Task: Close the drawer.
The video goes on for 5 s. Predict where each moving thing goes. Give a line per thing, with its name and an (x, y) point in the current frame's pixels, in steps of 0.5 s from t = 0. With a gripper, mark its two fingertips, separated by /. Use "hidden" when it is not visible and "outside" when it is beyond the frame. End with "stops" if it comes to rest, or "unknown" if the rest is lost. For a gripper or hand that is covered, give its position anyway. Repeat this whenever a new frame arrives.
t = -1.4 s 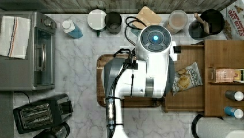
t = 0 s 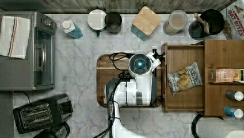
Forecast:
wooden drawer with black handle: (185, 78) (185, 78) (185, 78) (185, 78) (192, 78) (207, 78) (218, 78) (222, 78) stops
small bag of potato chips: (185, 79) (185, 79) (185, 79) (185, 79) (191, 79) (203, 79) hidden hidden hidden hidden hidden
gripper: (142, 74)/(139, 74) (141, 74)/(139, 74) (141, 77)/(139, 77) (145, 77)/(142, 77) (158, 78)/(155, 78) (173, 75)/(170, 75) (188, 71)/(185, 72) (190, 72)/(187, 72) stops

